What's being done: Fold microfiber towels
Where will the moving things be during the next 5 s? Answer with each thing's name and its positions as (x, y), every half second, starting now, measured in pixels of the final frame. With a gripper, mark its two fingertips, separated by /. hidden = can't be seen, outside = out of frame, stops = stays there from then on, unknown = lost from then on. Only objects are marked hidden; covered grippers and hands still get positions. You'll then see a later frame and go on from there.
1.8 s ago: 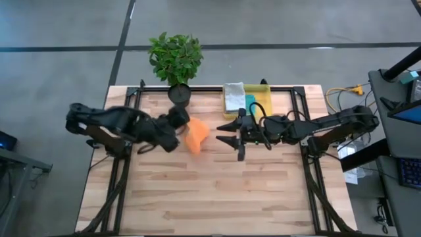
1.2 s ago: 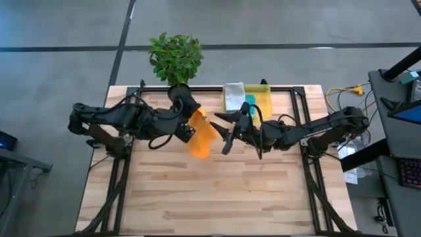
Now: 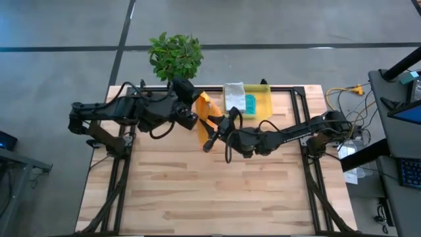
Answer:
orange microfiber towel: (207, 119) (206, 114) (205, 109) (204, 102) (204, 102) (210, 104) (223, 108) (232, 112) (232, 135) (229, 182) (224, 196)
robot's left gripper: (202, 90)/(202, 90) (199, 79)/(199, 79) (199, 77)/(199, 77) (200, 72)/(200, 72) (200, 70)/(200, 70) (199, 69)/(199, 69) (195, 81)/(195, 81) (201, 88)/(201, 88) (206, 133)/(206, 133) (197, 194)/(197, 194) (191, 167)/(191, 167)
robot's right gripper: (201, 118)/(204, 114) (202, 118)/(204, 116) (200, 117)/(204, 111) (203, 114)/(206, 111) (202, 118)/(204, 115) (207, 118)/(207, 118) (248, 111)/(248, 111) (272, 94)/(272, 94) (270, 126)/(270, 126) (273, 187)/(273, 187) (261, 172)/(261, 172)

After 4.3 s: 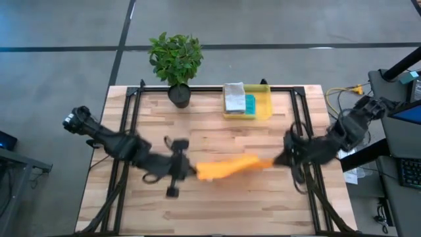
orange microfiber towel: (230, 168) (226, 203) (220, 187) (220, 181) (220, 175) (221, 169) (222, 163) (224, 161) (224, 160) (223, 159) (222, 157)
robot's left gripper: (200, 172)/(200, 172) (195, 178)/(195, 178) (192, 158)/(192, 158) (196, 149)/(196, 149) (199, 145)/(199, 145) (198, 137)/(198, 137) (191, 120)/(195, 124) (195, 124)/(199, 129) (209, 130)/(209, 131) (203, 126)/(203, 126) (203, 129)/(203, 129)
robot's right gripper: (272, 162)/(272, 162) (267, 178)/(267, 178) (254, 161)/(254, 161) (248, 146)/(248, 146) (243, 139)/(243, 139) (243, 132)/(243, 132) (242, 126)/(246, 123) (246, 125)/(251, 121) (242, 132)/(247, 128) (241, 149)/(244, 144) (241, 165)/(244, 160)

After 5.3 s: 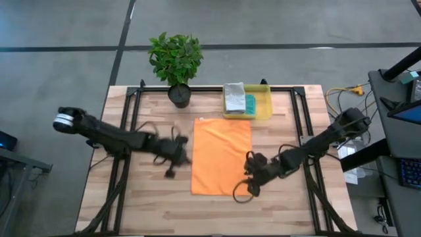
orange microfiber towel: (222, 157) (222, 157) (222, 157) (222, 157) (223, 159) (226, 169) (224, 177) (224, 173) (223, 169) (223, 166) (223, 164)
robot's left gripper: (193, 163)/(193, 163) (191, 186)/(190, 189) (200, 188)/(197, 197) (197, 186)/(195, 194) (192, 194)/(192, 195) (190, 200)/(190, 200) (193, 202)/(193, 202) (194, 187)/(194, 187) (193, 164)/(193, 164) (195, 150)/(195, 150) (199, 150)/(199, 150)
robot's right gripper: (242, 181)/(244, 174) (251, 196)/(249, 188) (250, 200)/(248, 192) (250, 199)/(248, 191) (248, 196)/(248, 195) (249, 210)/(249, 210) (253, 221)/(253, 220) (252, 206)/(252, 206) (250, 179)/(250, 179) (249, 166)/(249, 166) (250, 161)/(250, 161)

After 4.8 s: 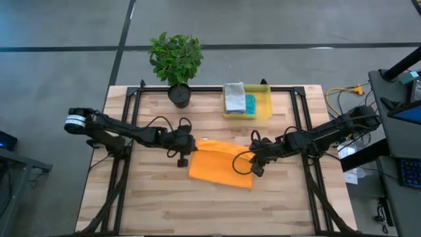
orange microfiber towel: (223, 164) (224, 164) (224, 163) (224, 161) (224, 161) (225, 162) (225, 163) (229, 172) stops
robot's left gripper: (198, 149)/(198, 149) (200, 145)/(200, 145) (202, 140)/(202, 140) (202, 133)/(203, 137) (207, 140)/(207, 141) (200, 149)/(200, 149) (196, 163)/(196, 163) (200, 185)/(200, 185) (217, 197)/(217, 197) (225, 166)/(225, 166) (223, 147)/(223, 147)
robot's right gripper: (250, 162)/(250, 162) (251, 160)/(251, 160) (252, 154)/(252, 153) (251, 149)/(252, 147) (244, 159)/(245, 159) (242, 167)/(242, 167) (246, 157)/(246, 157) (240, 152)/(240, 152) (237, 150)/(237, 150) (236, 169)/(236, 169) (229, 199)/(229, 199)

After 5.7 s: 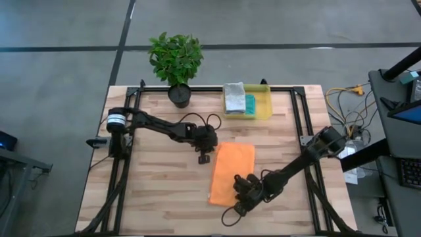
robot's left gripper: (212, 151)/(212, 151) (210, 169)/(210, 169) (209, 191)/(206, 195) (217, 196)/(211, 204) (211, 196)/(205, 204) (215, 196)/(209, 202) (212, 201)/(210, 203) stops
robot's right gripper: (236, 198)/(236, 198) (236, 185)/(236, 185) (246, 177)/(246, 177) (250, 180)/(250, 180) (253, 183)/(253, 183) (253, 184)/(253, 184) (254, 187)/(255, 187) (248, 204)/(248, 203) (253, 212)/(249, 202) (251, 214)/(247, 205) (251, 215)/(247, 206)

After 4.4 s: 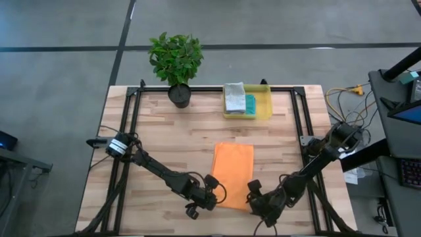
orange microfiber towel: (232, 176) (233, 176) (233, 175) (235, 177) (234, 191) (234, 189) (234, 186) (233, 183) (233, 181) (232, 179) (232, 177)
robot's left gripper: (211, 200)/(211, 200) (211, 200)/(211, 200) (210, 200)/(210, 200) (211, 201)/(211, 201) (208, 216)/(208, 216) (212, 203)/(212, 203) (216, 187)/(216, 187) (218, 174)/(218, 174) (221, 166)/(221, 166) (222, 160)/(222, 160) (221, 157)/(221, 157)
robot's right gripper: (251, 214)/(247, 204) (251, 215)/(247, 206) (249, 207)/(248, 205) (248, 210)/(248, 210) (249, 223)/(249, 223) (250, 213)/(250, 213) (251, 200)/(251, 200) (253, 187)/(253, 187) (253, 179)/(253, 179) (253, 175)/(253, 175) (253, 171)/(253, 171)

